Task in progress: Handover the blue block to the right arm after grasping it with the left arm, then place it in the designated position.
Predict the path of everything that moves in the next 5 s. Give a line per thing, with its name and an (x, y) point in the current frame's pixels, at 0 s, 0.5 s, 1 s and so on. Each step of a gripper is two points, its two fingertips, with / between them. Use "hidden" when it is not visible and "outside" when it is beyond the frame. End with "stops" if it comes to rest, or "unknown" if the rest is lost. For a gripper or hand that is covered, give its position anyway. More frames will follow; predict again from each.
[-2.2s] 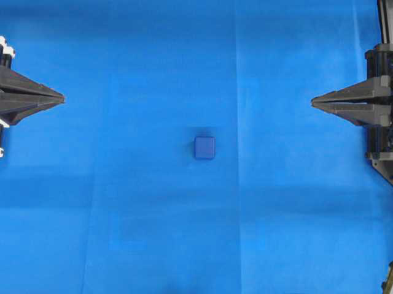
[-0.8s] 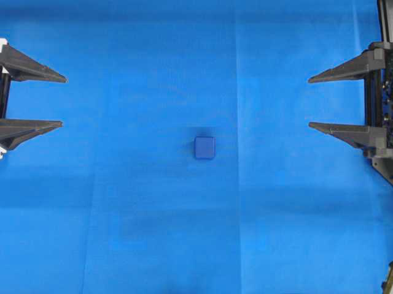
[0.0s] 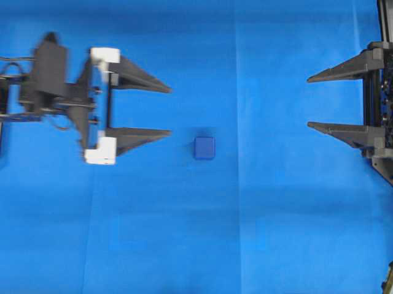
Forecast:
robot's left gripper: (175, 85)/(173, 138) (234, 84)/(236, 137) (234, 92)/(237, 141) (231, 108)/(233, 155) (227, 110)/(227, 157) (227, 114)/(227, 160) (227, 116)/(226, 163) (227, 117)/(227, 164) (225, 127)/(225, 171) (214, 139)/(217, 178) (213, 141)/(215, 179)

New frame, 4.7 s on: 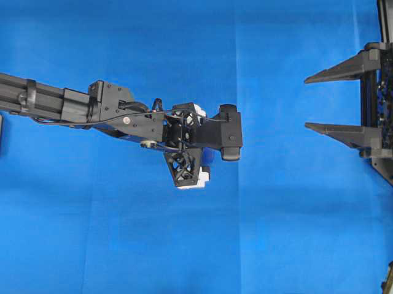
blue block: (204, 150) (204, 151) (205, 151) (206, 149) (207, 145) (208, 140) (207, 138) (206, 135) (206, 134) (205, 133) (201, 130)
robot's left gripper: (213, 141)/(215, 179) (212, 145)/(214, 176) (209, 146)/(210, 168) (210, 143)/(211, 166) (214, 140)/(213, 166) (217, 133)/(216, 161) (218, 126)/(216, 156) stops

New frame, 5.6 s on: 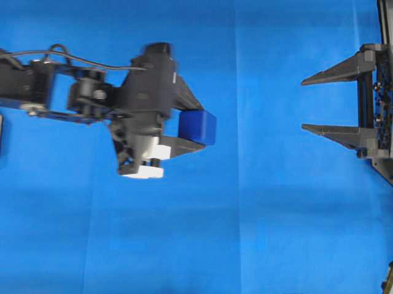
blue block: (197, 127) (178, 123) (171, 122) (171, 122) (171, 121) stops
robot's left gripper: (209, 118)/(207, 150) (186, 113)/(182, 145) (183, 110)/(180, 143) (183, 110)/(180, 143) (183, 110)/(180, 143) (183, 108)/(180, 140) stops

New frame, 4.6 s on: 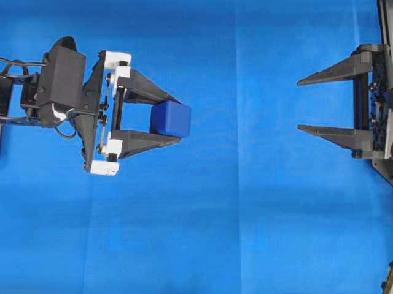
robot's right gripper: (305, 135)/(302, 77) (305, 135)/(302, 77) (305, 135)/(302, 77) (305, 135)/(302, 77) (305, 135)/(302, 77) (305, 135)/(302, 77) (305, 135)/(302, 77) (305, 135)/(301, 78) (305, 134)/(302, 75) (305, 145)/(304, 87) (303, 143)/(307, 97)

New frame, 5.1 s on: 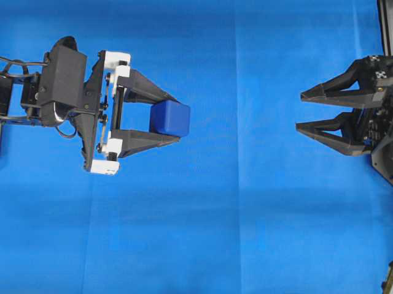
blue block: (170, 118) (170, 118) (170, 118) (170, 118) (170, 119) (169, 119) (169, 118) (169, 118) (168, 117) (177, 115) (216, 110)
robot's left gripper: (182, 107)/(180, 139) (182, 107)/(180, 139) (182, 107)/(180, 139) (182, 107)/(180, 139) (182, 108)/(179, 139) (182, 108)/(179, 139) (181, 108)/(178, 140) (181, 107)/(178, 139) (182, 108)/(180, 140) (185, 96)/(181, 152) (173, 95)/(168, 151)
robot's right gripper: (303, 143)/(307, 97) (302, 143)/(307, 97) (302, 143)/(307, 97) (272, 148)/(272, 103) (221, 154)/(213, 113) (179, 157)/(164, 119) (172, 153)/(159, 123) (170, 142)/(160, 121) (170, 142)/(160, 122) (171, 141)/(162, 120) (226, 138)/(220, 115)

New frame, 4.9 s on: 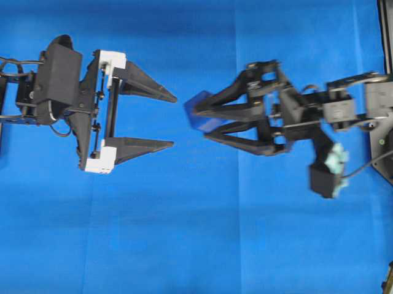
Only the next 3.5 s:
blue block: (204, 111) (252, 104) (254, 104) (256, 109) (259, 111) (255, 115) (246, 120) (237, 125)
robot's left gripper: (177, 95)/(172, 151) (161, 95)/(155, 152) stops
robot's right gripper: (210, 138)/(203, 116) (252, 132)/(249, 108) (252, 132)/(249, 107) (252, 130)/(249, 101) (253, 130)/(250, 101) (257, 129)/(257, 105) (255, 131)/(254, 109) (222, 141)/(221, 122)

